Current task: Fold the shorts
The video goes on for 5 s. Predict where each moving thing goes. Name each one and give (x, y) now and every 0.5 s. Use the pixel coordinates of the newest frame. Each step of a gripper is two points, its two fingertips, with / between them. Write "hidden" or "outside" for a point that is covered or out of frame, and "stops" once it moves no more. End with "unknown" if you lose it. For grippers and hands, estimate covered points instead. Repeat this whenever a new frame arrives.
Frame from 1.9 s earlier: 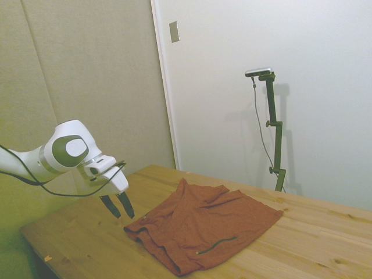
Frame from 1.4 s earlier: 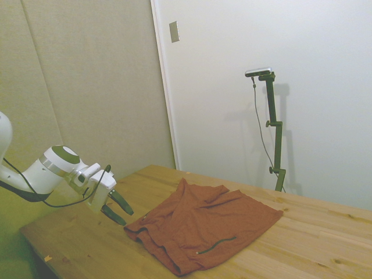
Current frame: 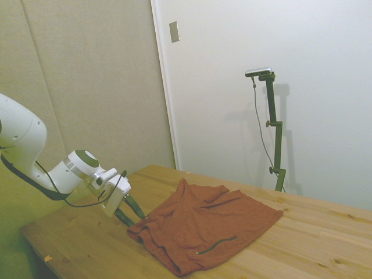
rust-red shorts: (202, 226) (202, 226) (202, 226) (202, 226) (201, 225) (203, 227) (208, 229) (211, 232) stops
gripper: (143, 217)/(136, 226) (144, 218)/(137, 226) (144, 220)/(137, 227) (140, 221)/(140, 222) (134, 208)/(134, 208) (149, 197)/(149, 197) (172, 208)/(172, 208) (199, 257)/(199, 257) (214, 263)/(208, 258) (169, 214)/(158, 220) (160, 207)/(150, 221)

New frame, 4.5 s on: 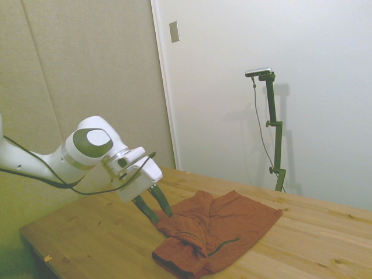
gripper: (169, 214)/(158, 220) (160, 207)/(150, 221) (158, 208)/(146, 218) (169, 207)/(156, 215) (179, 210)/(166, 217) (183, 212)/(170, 219) (178, 215)/(169, 219) (174, 219)/(171, 220) (173, 218)/(173, 218) (180, 204)/(180, 204) (200, 198)/(200, 198)

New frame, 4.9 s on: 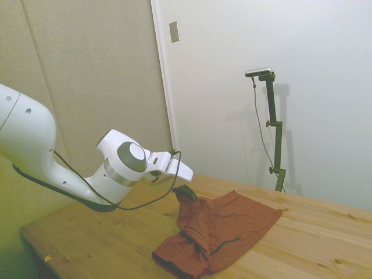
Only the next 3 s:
gripper: (195, 198)/(195, 198) (219, 201)/(219, 201) (229, 209)/(229, 209) (247, 215)/(247, 215) (242, 209)/(241, 209) (255, 214)/(246, 207) (210, 228)/(193, 217)

